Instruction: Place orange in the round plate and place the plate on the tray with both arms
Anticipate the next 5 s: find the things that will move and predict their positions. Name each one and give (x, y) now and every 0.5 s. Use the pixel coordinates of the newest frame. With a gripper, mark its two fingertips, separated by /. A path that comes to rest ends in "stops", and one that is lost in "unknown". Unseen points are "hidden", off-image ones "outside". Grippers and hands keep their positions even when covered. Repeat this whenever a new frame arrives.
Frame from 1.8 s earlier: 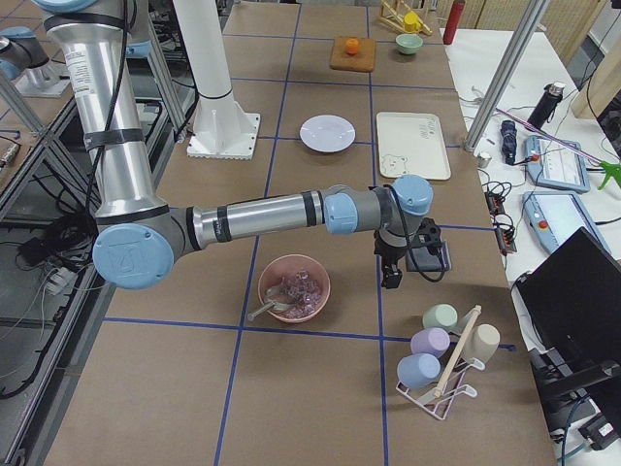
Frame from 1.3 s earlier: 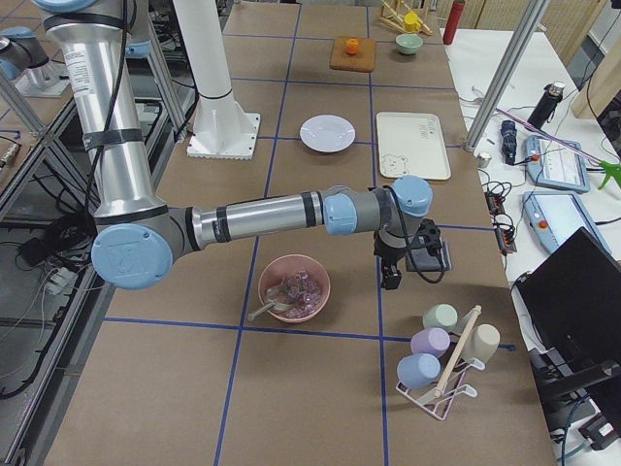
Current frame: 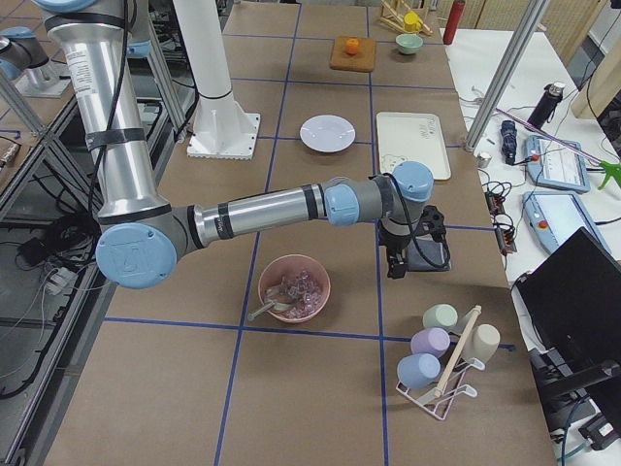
orange: (351, 46) (351, 46) (351, 46) (351, 46) (351, 46) (351, 46) (351, 46) (351, 46) (351, 47) (350, 63) (341, 90)
robot's left gripper: outside outside (360, 7)/(357, 15) (357, 28)/(354, 37) (359, 36)/(355, 45) (362, 39)/(359, 49) (360, 41)/(357, 49) (358, 42)/(355, 51) (357, 47)/(354, 53) (358, 64)/(359, 69) (337, 101)/(341, 106)
robot's right gripper: (382, 247)/(391, 276) (382, 245)/(391, 274) (378, 233)/(387, 261) (374, 222)/(382, 250) (372, 218)/(380, 245) (368, 218)/(378, 245) (367, 219)/(377, 244) (365, 217)/(375, 242) (365, 216)/(374, 241) (364, 215)/(373, 240) (361, 208)/(370, 233)

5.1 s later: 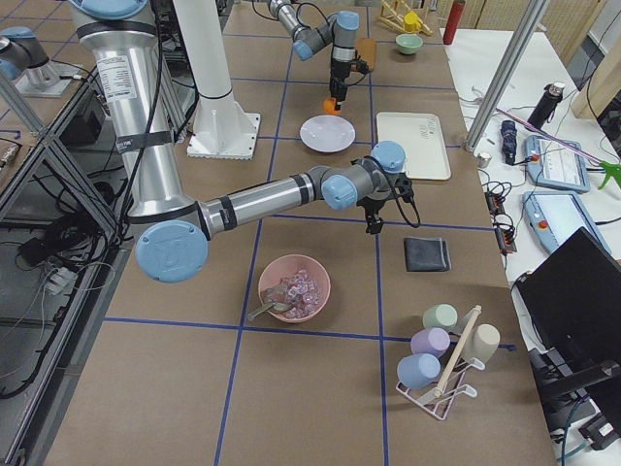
orange: (332, 106) (327, 122) (324, 133) (325, 134) (325, 135) (325, 135) (325, 135) (325, 135) (325, 135) (325, 134) (329, 131)
robot's left gripper: (334, 106)/(338, 112) (326, 129)/(329, 136) (326, 130)/(329, 138) (330, 123)/(335, 133) (339, 98)/(345, 106) (350, 82)/(356, 88) (355, 74)/(360, 81) stops
robot's right gripper: (360, 207)/(369, 231) (359, 200)/(369, 224) (358, 191)/(366, 215) (350, 169)/(354, 192) (339, 155)/(340, 178) (340, 141)/(336, 163) (333, 133)/(328, 155) (329, 137)/(324, 158) (327, 139)/(322, 158) (326, 140)/(322, 156) (326, 143)/(325, 146)

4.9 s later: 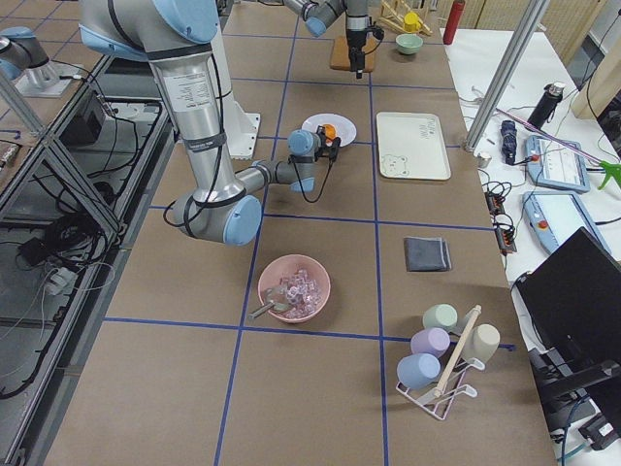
orange: (327, 132) (343, 128) (360, 124) (382, 122) (411, 125) (416, 129) (414, 134) stops
round white plate: (329, 131) (343, 128) (356, 126) (377, 124) (404, 124) (409, 129) (407, 134) stops
robot's left gripper: (355, 74)/(360, 81) (354, 74)/(359, 81) (354, 74)/(359, 80) (351, 70)/(356, 76) (346, 64)/(351, 70) (343, 60)/(348, 66) (344, 59)/(348, 65) (346, 58)/(351, 63) (352, 48)/(354, 54) (353, 30)/(351, 39) (354, 11)/(349, 20)
robot's right gripper: (325, 143)/(324, 147) (331, 138)/(330, 140) (351, 135)/(350, 136) (372, 131)/(372, 132) (396, 131)/(395, 132) (397, 131)/(397, 132) (392, 126)/(382, 137) (377, 124)/(363, 143) (378, 147)/(371, 170) (392, 186)/(395, 209) (395, 226)/(404, 253)

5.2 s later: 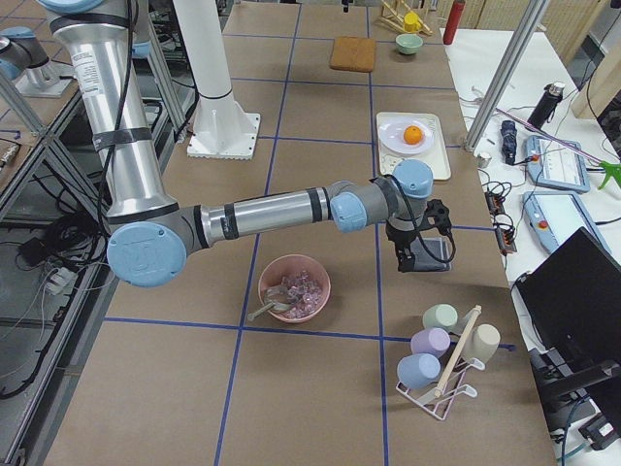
robot's right gripper: (392, 240)/(402, 269) (382, 238)/(391, 267) (382, 234)/(394, 263) (381, 232)/(393, 260) (381, 235)/(393, 263) (379, 226)/(390, 255) (378, 220)/(389, 248) stops

